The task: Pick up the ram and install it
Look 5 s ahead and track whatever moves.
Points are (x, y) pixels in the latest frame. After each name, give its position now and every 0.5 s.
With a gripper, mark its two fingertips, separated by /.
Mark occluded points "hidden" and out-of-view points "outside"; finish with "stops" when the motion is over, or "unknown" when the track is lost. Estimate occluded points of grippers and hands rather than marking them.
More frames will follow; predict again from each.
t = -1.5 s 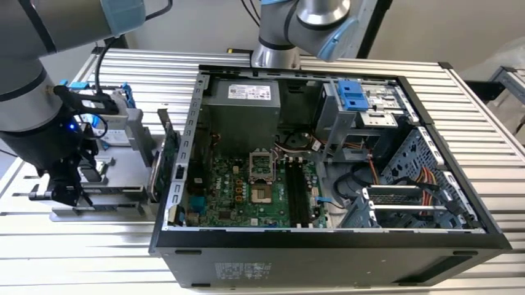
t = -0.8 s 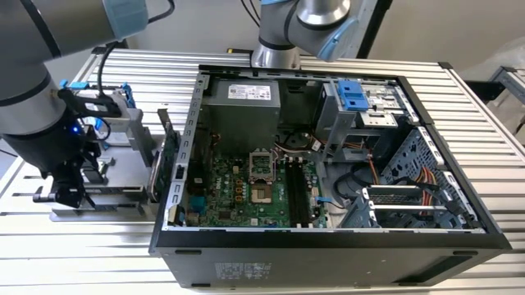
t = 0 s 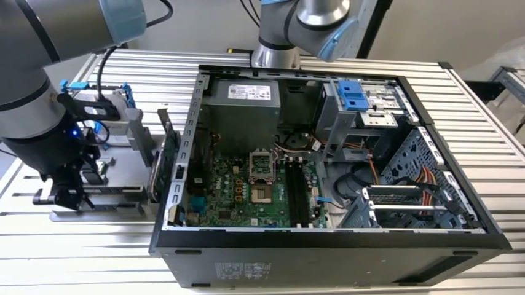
gripper: (97, 172)/(80, 216) (98, 173)/(81, 218) (100, 175)/(83, 219) (102, 177)/(85, 222) (102, 179)/(86, 223) (103, 181)/(88, 225) (104, 182)/(88, 226) (104, 183)/(89, 227) (104, 184)/(89, 228) (104, 184)/(89, 228) (100, 208)/(100, 208)

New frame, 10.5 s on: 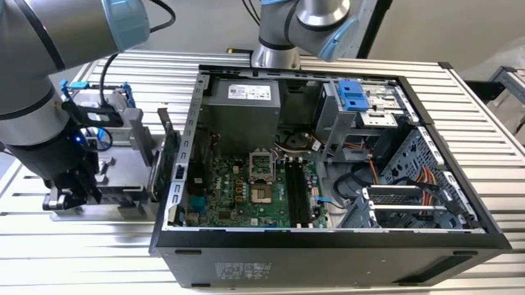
RAM stick: (90, 200) (89, 199) (88, 197) (87, 196) (86, 195) (84, 193) (83, 191) (81, 189) (78, 186) (76, 183) (75, 180)
gripper: (94, 201)/(94, 201) (93, 200)/(93, 200) (92, 198)/(92, 198) (91, 197)/(91, 197) (90, 196)/(90, 196) (89, 194)/(89, 194) (87, 193)/(87, 193) (86, 191)/(86, 191) (83, 187)/(83, 187) (81, 184)/(81, 184) (79, 182)/(79, 182)

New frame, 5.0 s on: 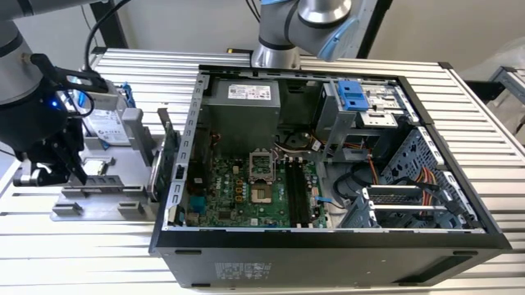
RAM stick: (75, 180) (74, 179) (73, 179) (71, 176) (69, 174) (67, 171) (66, 169) (65, 166) (63, 164) stops
gripper: (79, 182)/(79, 182) (78, 181)/(78, 181) (77, 180)/(77, 180) (76, 177)/(76, 177) (74, 175)/(74, 175) (72, 172)/(72, 172) (69, 170)/(69, 170) (67, 167)/(67, 167) (66, 165)/(66, 165) stops

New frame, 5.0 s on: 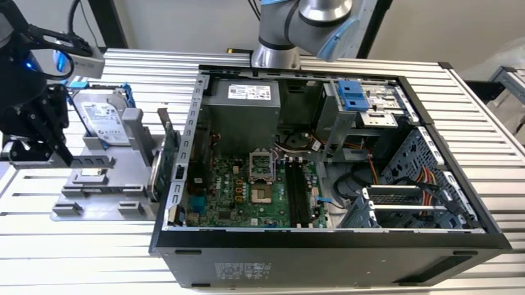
RAM stick: (61, 161) (60, 160) (58, 159) (57, 158) (55, 156) (53, 153) (50, 149) (47, 145) (44, 143) (43, 140) (40, 138)
gripper: (64, 163)/(64, 163) (63, 162)/(63, 162) (62, 161)/(62, 161) (61, 159)/(61, 159) (59, 157)/(59, 157) (57, 153)/(57, 153) (54, 149)/(54, 149) (51, 145)/(51, 145) (48, 143)/(48, 143) (46, 140)/(46, 140) (45, 138)/(45, 138)

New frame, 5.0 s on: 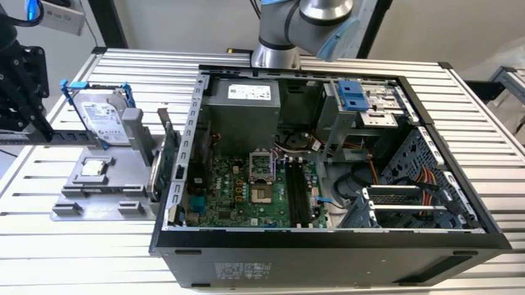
RAM stick: (40, 138) (40, 137) (41, 136) (45, 136) (49, 136) (53, 136) (55, 136) (58, 136) (61, 136) (63, 136) (67, 136)
gripper: (45, 138)/(45, 138) (44, 136)/(44, 136) (44, 136)/(44, 136) (44, 136)/(44, 136) (49, 136)/(49, 136) (56, 136)/(56, 136) (62, 136)/(62, 136) (67, 137)/(67, 137) (67, 137)/(67, 137) (68, 137)/(68, 137) (72, 137)/(72, 137)

